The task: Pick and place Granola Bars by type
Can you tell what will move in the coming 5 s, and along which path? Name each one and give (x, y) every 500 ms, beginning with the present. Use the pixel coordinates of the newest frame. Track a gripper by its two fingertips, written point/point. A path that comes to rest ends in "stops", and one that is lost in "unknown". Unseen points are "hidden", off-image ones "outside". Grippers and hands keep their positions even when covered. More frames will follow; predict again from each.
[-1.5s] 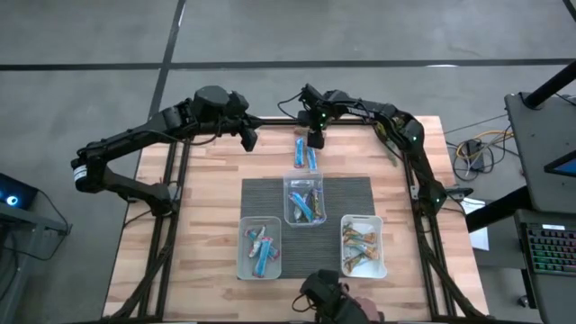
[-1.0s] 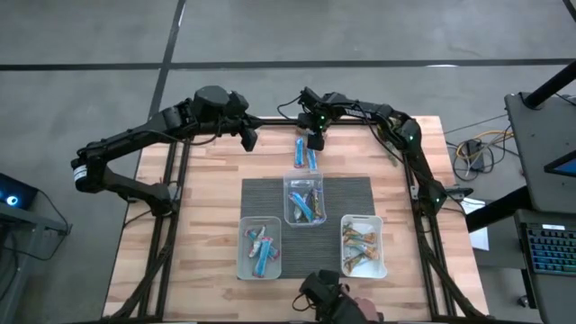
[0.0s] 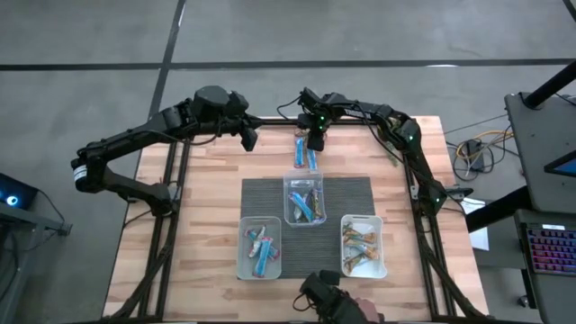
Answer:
granola bar in multicolored wrapper: (307, 134) (307, 134) (312, 126) (317, 116) (319, 122) (304, 144) (289, 167) (276, 196) (263, 224) (256, 235) (253, 233)
robot's left gripper: (264, 122)/(264, 122) (264, 122)/(264, 122) (264, 122)/(264, 122) (264, 122)/(264, 122) (264, 121)/(264, 121) (247, 130)/(247, 130) (224, 137)/(224, 137) (215, 139)/(215, 139) stops
robot's right gripper: (311, 138)/(311, 136) (311, 138)/(311, 136) (315, 131)/(315, 130) (323, 120)/(323, 119) (327, 130)/(328, 128) (318, 152)/(318, 150) (295, 174)/(295, 172) (273, 200)/(273, 198) (262, 234)/(262, 232) (255, 249)/(255, 247) (252, 244)/(253, 243)

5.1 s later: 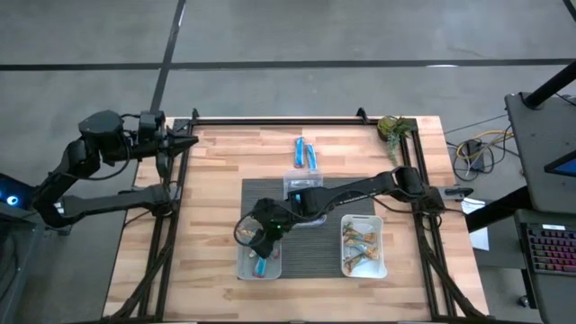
granola bar in multicolored wrapper: (253, 233) (253, 235) (254, 238) (254, 247) (255, 255) stops
robot's left gripper: (210, 140)/(210, 140) (211, 140)/(211, 140) (211, 141)/(211, 141) (211, 141)/(211, 141) (211, 141)/(211, 141) (211, 142)/(211, 142) (211, 142)/(211, 142) (211, 141)/(211, 141) (217, 137)/(217, 137) (235, 126)/(235, 126) (249, 112)/(250, 114)
robot's right gripper: (254, 244)/(255, 243) (257, 244)/(258, 243) (257, 249)/(261, 245) (256, 250)/(262, 244) (258, 239)/(258, 238) (265, 217)/(265, 217) (294, 183)/(294, 183) (345, 158)/(345, 158) (375, 151)/(375, 151) (386, 158)/(386, 158) (388, 148)/(388, 148)

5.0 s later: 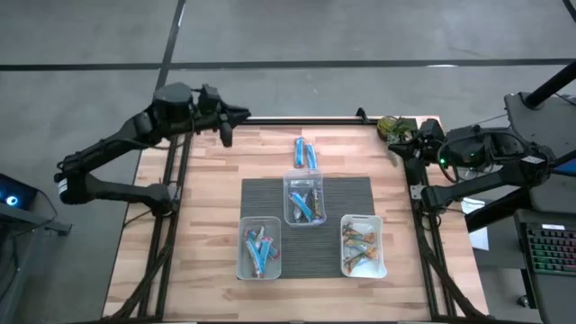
robot's left gripper: (249, 112)/(250, 114) (275, 90)/(281, 98) (292, 84)/(303, 88) (287, 110)/(298, 112) (292, 124)/(303, 126) (302, 122)/(312, 123) (297, 135)/(307, 136) (292, 145)/(303, 147) stops

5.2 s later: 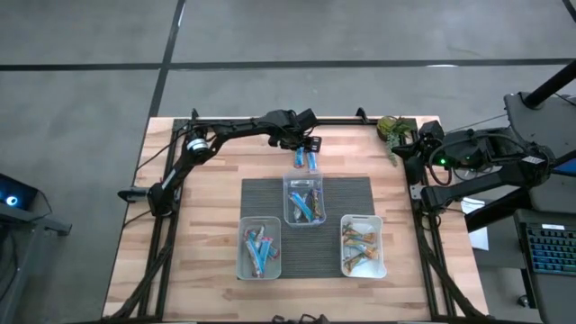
blue granola bar: (299, 152) (299, 152) (299, 152) (299, 152) (299, 152) (298, 152) (296, 153) (293, 153) (291, 152) (294, 141) (289, 139)
robot's left gripper: (296, 148)/(307, 149) (289, 134)/(300, 136) (290, 136)/(301, 137) (294, 137)/(304, 139) (294, 138)/(304, 140) (291, 141)/(302, 143) (291, 142)/(300, 144) (292, 144)/(295, 145) (292, 144)/(292, 144) (295, 135)/(295, 135) (293, 124)/(293, 124)

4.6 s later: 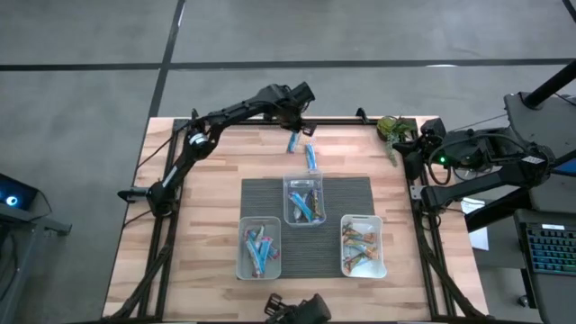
blue granola bar: (294, 139) (288, 139) (282, 140) (280, 157) (271, 169) (264, 202) (257, 242) (259, 247) (263, 247) (267, 248) (268, 248)
robot's left gripper: (296, 131)/(296, 131) (291, 121)/(291, 121) (282, 121)/(282, 121) (287, 145)/(287, 145) (278, 158)/(278, 158) (273, 189)/(273, 189) (265, 235)/(265, 235) (270, 240)/(270, 240) (262, 238)/(262, 238) stops

